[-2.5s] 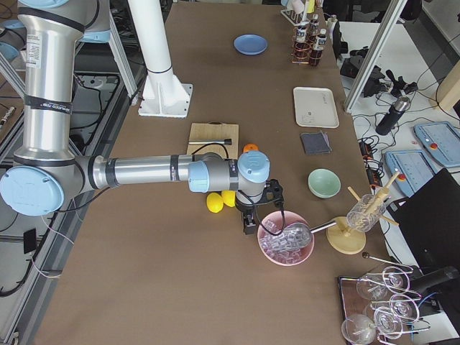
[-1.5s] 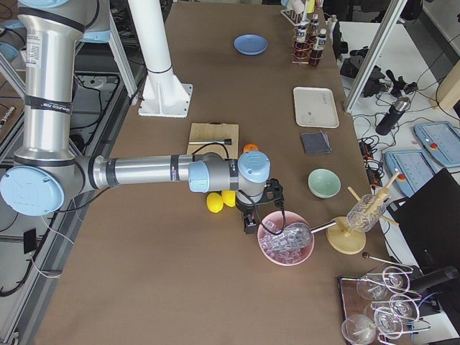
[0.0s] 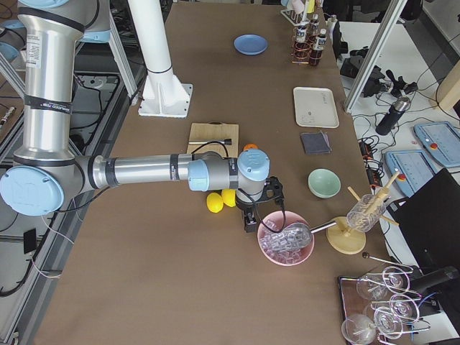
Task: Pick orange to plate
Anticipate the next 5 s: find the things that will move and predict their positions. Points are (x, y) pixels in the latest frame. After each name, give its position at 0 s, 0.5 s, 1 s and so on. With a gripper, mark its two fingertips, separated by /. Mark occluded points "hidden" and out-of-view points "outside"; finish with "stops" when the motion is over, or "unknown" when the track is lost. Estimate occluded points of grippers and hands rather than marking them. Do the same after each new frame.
blue plate: (250, 45) (250, 45) (250, 45) (250, 45) (250, 45) (250, 45) (250, 45) (253, 49) (259, 61) (257, 72) (249, 84)
left gripper: (251, 232)/(250, 228) (248, 230)/(247, 225) (245, 227)/(244, 223) (242, 227)/(242, 223) (240, 230)/(240, 225) (240, 230)/(239, 226) (239, 231)/(238, 227) (243, 221)/(243, 217) (255, 197)/(254, 193) (259, 180)/(258, 175) (257, 170)/(256, 164)
right gripper: outside outside (252, 7)/(252, 4) (252, 15)/(252, 12) (253, 25)/(253, 22) (252, 30)/(252, 27) (251, 36)/(251, 33) (252, 43)/(252, 40) (256, 52)/(256, 49) (254, 62)/(254, 59) (245, 73)/(245, 70)

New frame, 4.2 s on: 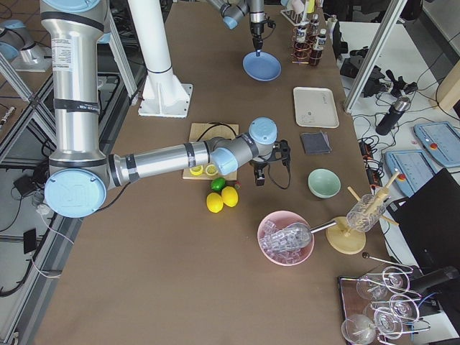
orange fruit: hidden hidden hidden (251, 152) (251, 150) (252, 148) (248, 119) (245, 98) (242, 99) (239, 101) (238, 101)
blue plate: (262, 66) (253, 78) (244, 90) (236, 103) stops
left gripper: (260, 185)/(259, 180) (258, 175)/(257, 169) (256, 164)/(255, 158) (254, 154)/(252, 148) (255, 154)/(252, 146) (256, 154)/(252, 145) (251, 124)/(249, 115) (246, 102)/(245, 94) (243, 103)/(242, 95) (240, 104)/(240, 96) (241, 121)/(241, 113)
right gripper: (258, 56)/(258, 53) (249, 68)/(249, 65) (241, 79)/(241, 76) (232, 90)/(232, 88) (234, 89)/(233, 86) (235, 87)/(235, 84) (243, 68)/(243, 65) (249, 55)/(249, 51) (251, 54)/(251, 51) stops

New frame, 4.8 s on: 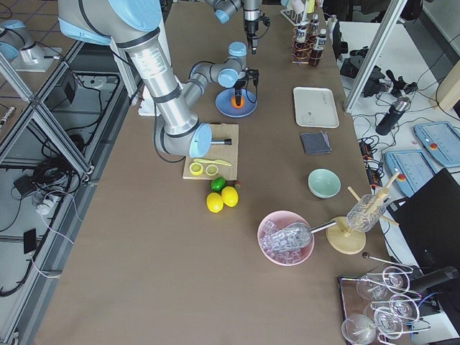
left gripper: (238, 105)/(238, 97) (246, 144)/(246, 137) (255, 184)/(254, 178) (264, 223)/(262, 218) (261, 231)/(259, 226) (259, 236)/(257, 231) (259, 236)/(257, 231) (257, 236)/(256, 231) (256, 235)/(255, 230) (255, 232)/(254, 227) (255, 236)/(254, 231)

